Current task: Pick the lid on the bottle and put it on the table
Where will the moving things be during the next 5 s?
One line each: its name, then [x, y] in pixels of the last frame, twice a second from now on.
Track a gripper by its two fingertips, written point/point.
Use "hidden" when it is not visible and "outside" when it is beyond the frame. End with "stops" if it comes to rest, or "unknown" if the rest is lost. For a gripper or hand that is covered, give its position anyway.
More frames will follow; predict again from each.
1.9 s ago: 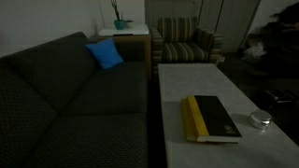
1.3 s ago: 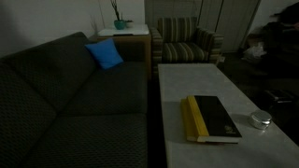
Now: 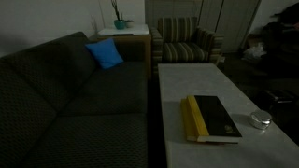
gripper: outside outside outside/[286, 54] outside/[275, 87] outside/[275, 87] [287, 99]/[263, 97] [284, 114]/[261, 112] [284, 120]/[262, 118] [281, 115]/[259, 113] stops

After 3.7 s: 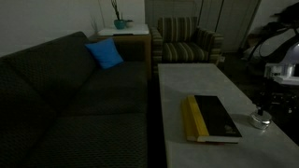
gripper: [284, 118]/[261, 115] [281, 115]/[259, 112] [281, 115]/[259, 112] [281, 115]/[259, 112] [281, 115]/[259, 112] [281, 115]/[259, 112] [281, 115]/[259, 112] [281, 115]/[259, 112] [281, 115]/[259, 112] [274, 111]/[252, 106] [273, 110]/[252, 106]

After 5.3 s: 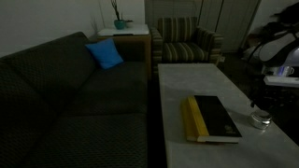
silver lid: [262, 117] [262, 117] [262, 117] [262, 117] [261, 117] [260, 116] [258, 114] [256, 113] [255, 112] stops
small glass jar: [260, 121] [260, 121] [260, 121] [260, 121] [259, 122] [258, 121] [257, 120] [255, 118] [254, 117] stops
gripper: [275, 110]/[253, 107] [274, 111]/[254, 110] [274, 114]/[255, 114] [271, 115]/[253, 115] [268, 116]/[255, 116] [272, 115]/[257, 115] [263, 111]/[250, 113] [262, 111]/[250, 113] [261, 111]/[249, 113] [259, 109]/[247, 112] [258, 110]/[247, 113]

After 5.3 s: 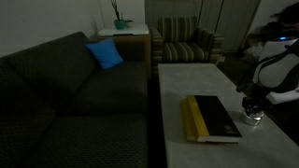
silver lid: [254, 113] [254, 113] [254, 114] [257, 114] [260, 114] [258, 117] [261, 124] [257, 128] [253, 126] [252, 123] [252, 123]
gripper: [259, 110]/[248, 113] [261, 110]/[249, 113] [260, 111]/[248, 114] [262, 111]/[250, 115] [266, 110]/[254, 114] [260, 115]/[251, 121] [266, 121]/[256, 126] [261, 128]/[252, 133] [252, 124]/[244, 129] [250, 120]/[240, 123] [253, 122]/[244, 126]

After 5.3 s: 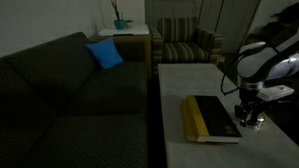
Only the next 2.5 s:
silver lid: [252, 124] [250, 130] [250, 134] [250, 138] stops
gripper: [253, 122]/[244, 126] [252, 129]/[242, 132] [256, 136]/[244, 138] [255, 136]/[243, 137] [257, 138]/[238, 137] [258, 140]/[238, 139]

